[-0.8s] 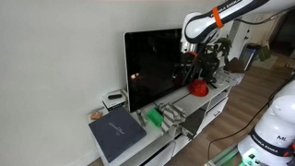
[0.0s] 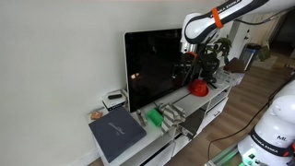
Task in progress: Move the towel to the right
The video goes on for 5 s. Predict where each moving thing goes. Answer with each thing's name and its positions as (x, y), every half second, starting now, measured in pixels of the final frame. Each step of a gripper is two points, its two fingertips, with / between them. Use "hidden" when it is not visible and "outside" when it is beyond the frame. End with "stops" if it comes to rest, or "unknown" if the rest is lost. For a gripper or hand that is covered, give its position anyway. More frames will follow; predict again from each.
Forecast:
gripper: (188, 81)/(175, 82) (188, 93)/(175, 94) (188, 102)/(176, 104) (184, 107)/(173, 109) (180, 108)/(170, 110) (177, 107)/(168, 110) (174, 109)/(168, 111) (174, 110)/(169, 111) (172, 110)/(169, 110) (171, 109)/(170, 110) (170, 108)/(170, 108)

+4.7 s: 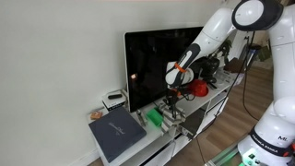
grey and white striped towel: (171, 116) (172, 113) (173, 111) (176, 105) (181, 100) (187, 96) (189, 94) (195, 85) (195, 86) (189, 90) (183, 101)
gripper: (171, 109)/(170, 109) (170, 106)/(170, 106) (173, 96)/(173, 96) (182, 84)/(182, 84) (199, 71)/(199, 71) (208, 65)/(208, 65) (208, 64)/(208, 64) (208, 52)/(208, 51) (201, 60)/(201, 59) (187, 72)/(187, 72) (182, 82)/(180, 81)

